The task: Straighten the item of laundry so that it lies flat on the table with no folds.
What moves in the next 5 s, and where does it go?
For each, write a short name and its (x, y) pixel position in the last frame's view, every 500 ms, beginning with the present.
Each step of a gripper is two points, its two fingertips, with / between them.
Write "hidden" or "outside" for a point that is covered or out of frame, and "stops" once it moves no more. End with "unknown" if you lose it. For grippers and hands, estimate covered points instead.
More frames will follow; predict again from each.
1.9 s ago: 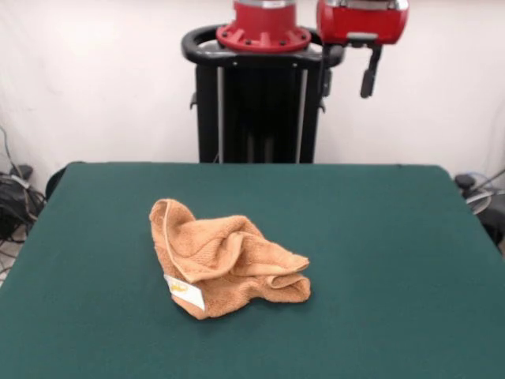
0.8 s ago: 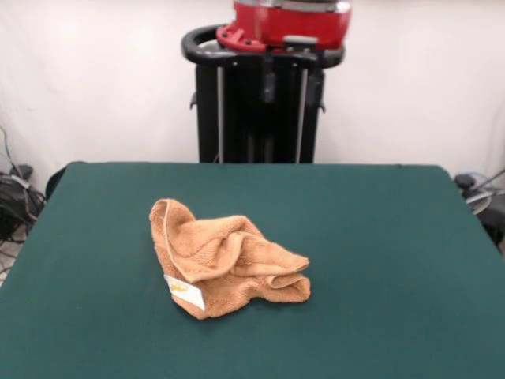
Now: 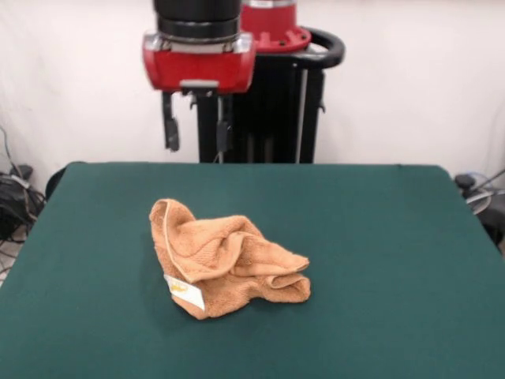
gripper: (220, 151)/(185, 152) (199, 199)/(162, 207) (228, 237)/(193, 251) (266, 243)/(235, 262) (291, 248)/(262, 269) (285, 255)/(257, 276) (230, 249)/(202, 267) (190, 230)/(164, 244) (194, 241)/(169, 255) (200, 237)/(175, 251) (214, 243)/(191, 257)

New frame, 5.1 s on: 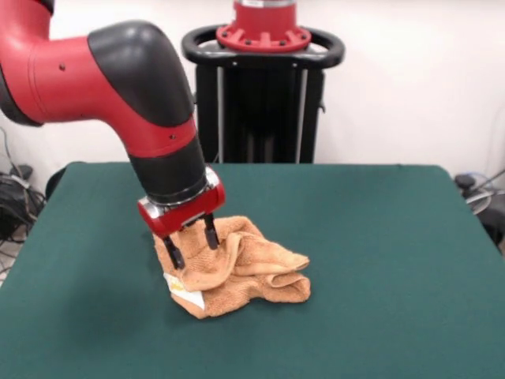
gripper: (220, 245)/(198, 260) (234, 251)/(213, 266) (229, 258)/(207, 273) (217, 247)/(194, 261) (210, 240)/(187, 254) (218, 244)/(196, 259) (230, 249)/(208, 263) (230, 252)/(209, 266) (219, 260)/(196, 274) (198, 276)/(173, 289) (199, 291)/(174, 305)

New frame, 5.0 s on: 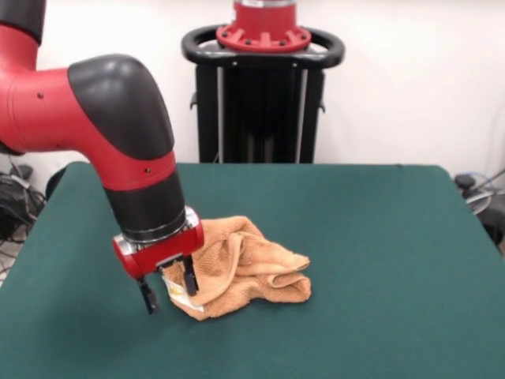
orange towel: (221, 263) (222, 263) (222, 263) (222, 263) (222, 263) (221, 262) (220, 259) (219, 256) (219, 254) (219, 249) (219, 248)
gripper: (199, 291)/(174, 305) (213, 292)/(189, 307) (217, 293)/(193, 308) (210, 301)/(210, 301) (209, 299)/(209, 299) (210, 268)/(210, 268) (204, 217)/(204, 217) (211, 204)/(211, 204) (237, 209)/(237, 209) (248, 186)/(248, 186) (240, 171)/(240, 171)

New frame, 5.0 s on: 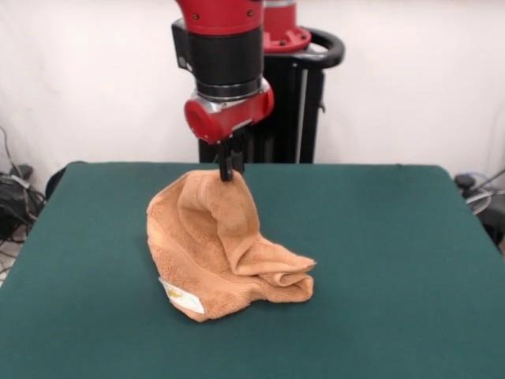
orange towel: (219, 248) (219, 248) (219, 244) (221, 240) (222, 236) (221, 235) (227, 228) (233, 216) (233, 216) (226, 210) (228, 210)
gripper: (240, 171)/(240, 171) (239, 170)/(239, 170) (243, 155)/(243, 155) (252, 133)/(252, 133) (232, 121)/(232, 121) (195, 114)/(195, 114) (224, 104)/(224, 104) (247, 94)/(247, 94) (233, 102)/(233, 102) (222, 100)/(222, 100) (225, 91)/(229, 94)

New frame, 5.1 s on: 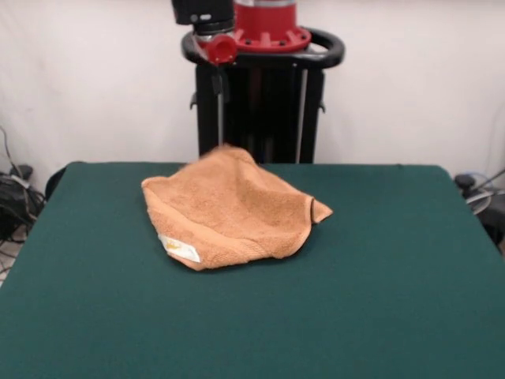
gripper: (224, 89)/(231, 93) (222, 86)/(227, 91) (211, 83)/(207, 89) (214, 70)/(197, 73) (236, 94)/(213, 97) (219, 136)/(193, 140) (251, 168)/(225, 163) (223, 167)/(206, 153) (186, 158)/(173, 142) (176, 157)/(163, 140) (185, 165)/(172, 148)

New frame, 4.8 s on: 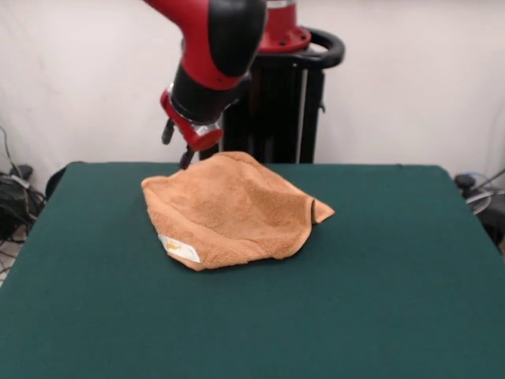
gripper: (181, 162)/(168, 145) (198, 178)/(184, 161) (204, 199)/(189, 181) (200, 213)/(185, 194) (186, 219)/(172, 199) (168, 217)/(156, 196) (159, 209)/(147, 188) (155, 215)/(144, 194) (156, 231)/(144, 210) (165, 248)/(152, 227) (184, 266)/(174, 244)

